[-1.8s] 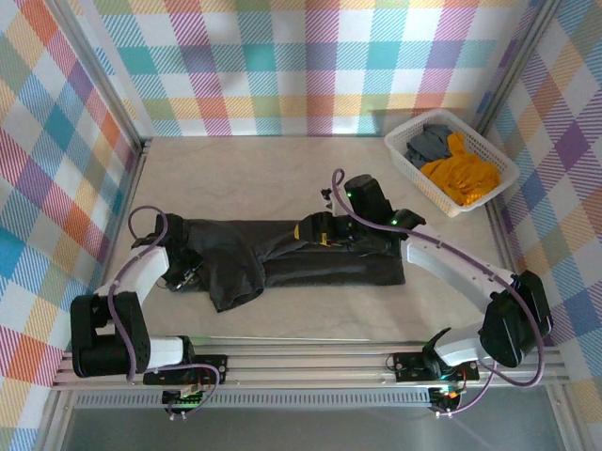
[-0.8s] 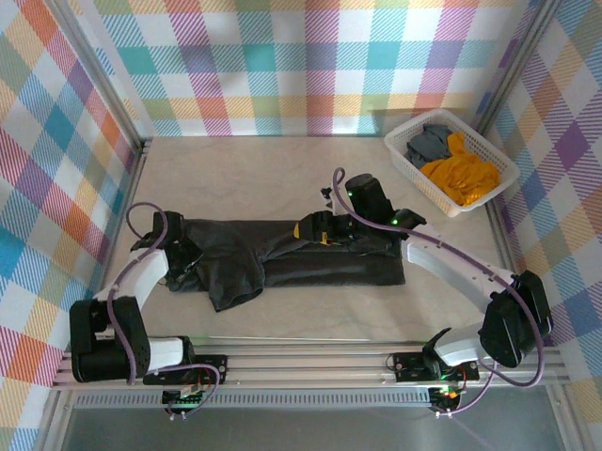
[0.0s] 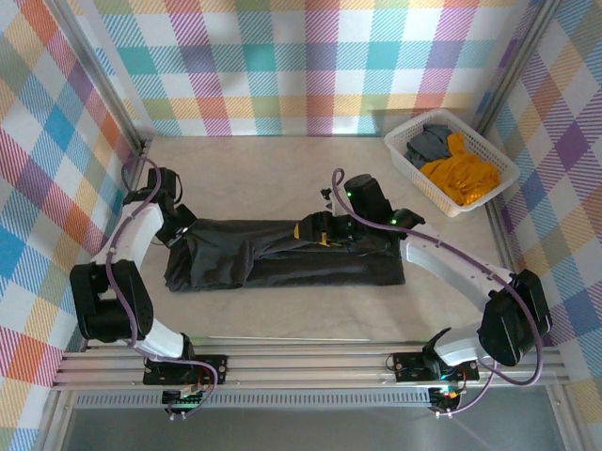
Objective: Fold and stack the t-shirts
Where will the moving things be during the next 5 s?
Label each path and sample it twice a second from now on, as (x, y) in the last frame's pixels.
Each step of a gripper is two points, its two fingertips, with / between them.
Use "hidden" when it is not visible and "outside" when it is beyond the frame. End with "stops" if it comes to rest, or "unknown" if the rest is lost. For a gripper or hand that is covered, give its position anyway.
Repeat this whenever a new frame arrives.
dark gray t-shirt: (283, 254) (283, 254) (283, 254) (290, 244) (299, 238) (312, 237) (317, 237) stops
robot's left gripper: (184, 234)/(184, 234) (180, 238)/(181, 238) (181, 238)/(189, 231) (213, 265)/(217, 261) (245, 191)/(249, 188) (303, 171)/(307, 166) (278, 181)/(290, 173) (260, 320)/(275, 314) (276, 319)/(285, 316) (287, 318)/(287, 318) (287, 318)/(288, 318)
robot's right gripper: (296, 234)/(308, 237) (298, 237)/(311, 240) (349, 231)/(360, 237) (366, 240)/(377, 244) (349, 282)/(362, 285) (308, 289)/(320, 295) (325, 267)/(340, 275) (345, 299)/(360, 304) (345, 307)/(354, 310) (344, 314)/(345, 314) (351, 321)/(351, 321)

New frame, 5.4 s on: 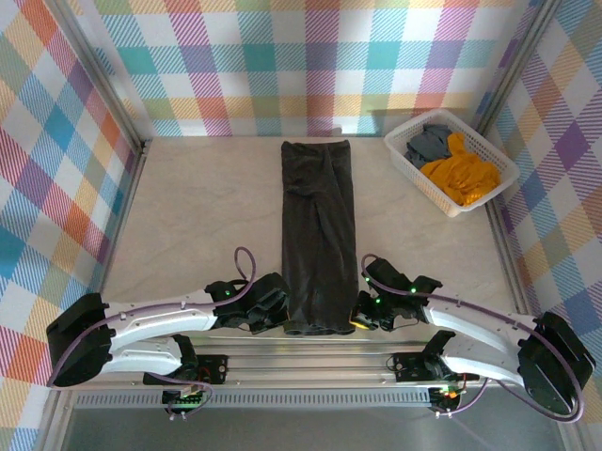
dark gray t-shirt: (318, 241) (318, 224) (318, 211) (318, 201) (318, 201) (318, 201) (318, 201) (318, 201) (317, 205) (316, 209) (315, 215)
robot's left gripper: (283, 318)/(283, 318) (282, 291)/(283, 291) (284, 220)/(284, 220) (283, 204)/(292, 197) (267, 247)/(277, 237) (280, 255)/(289, 245) (283, 248)/(285, 246) (280, 252)/(283, 250) (282, 252)/(287, 248) (284, 249)/(284, 249) (280, 279)/(280, 279)
robot's right gripper: (353, 322)/(353, 322) (350, 282)/(350, 283) (348, 221)/(348, 221) (342, 199)/(350, 206) (353, 228)/(366, 239) (350, 250)/(360, 258) (358, 236)/(364, 240) (349, 255)/(360, 260) (348, 249)/(356, 253) (352, 248)/(352, 248) (354, 270)/(354, 270)

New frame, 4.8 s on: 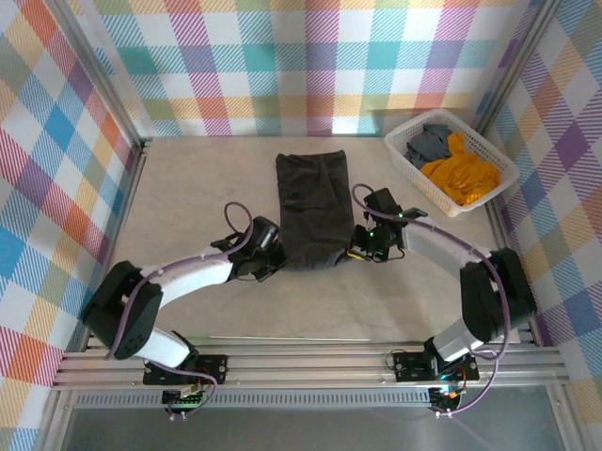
dark gray t-shirt: (315, 211) (315, 219) (315, 227) (313, 227) (309, 215) (309, 215) (309, 215) (274, 201) (206, 174) (192, 167) (192, 167)
robot's left gripper: (283, 262)/(283, 262) (275, 282)/(275, 282) (272, 241)/(272, 241) (272, 183)/(272, 183) (256, 198)/(260, 193) (303, 236)/(315, 221) (327, 252)/(332, 227) (307, 224)/(307, 222) (220, 191)/(220, 189) (192, 192)/(195, 188) (168, 201)/(188, 173)
robot's right gripper: (352, 254)/(352, 254) (357, 281)/(357, 281) (351, 243)/(352, 243) (341, 182)/(342, 183) (339, 171)/(349, 180) (355, 209)/(366, 218) (366, 219)/(378, 228) (366, 232)/(377, 240) (362, 232)/(372, 241) (355, 224)/(365, 233) (366, 202)/(383, 213)

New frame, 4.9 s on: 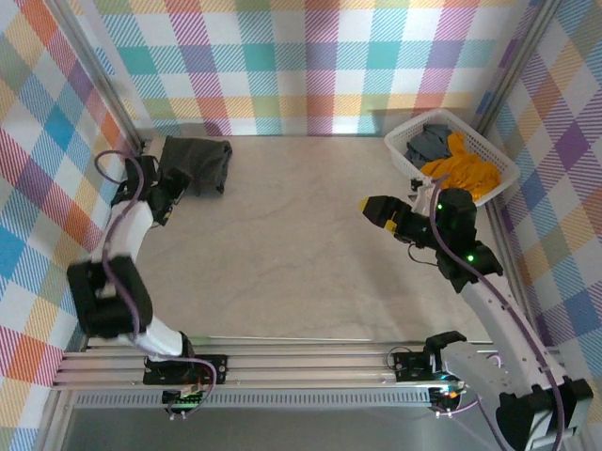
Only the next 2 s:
robot's left gripper: (170, 210)/(187, 183) (153, 251)/(181, 228) (168, 258)/(199, 246) (174, 231)/(206, 222) (181, 229)/(213, 222)
robot's right gripper: (361, 204)/(377, 215) (393, 224)/(424, 228) (401, 245)/(435, 245) (402, 226)/(433, 228) (401, 213)/(432, 215)

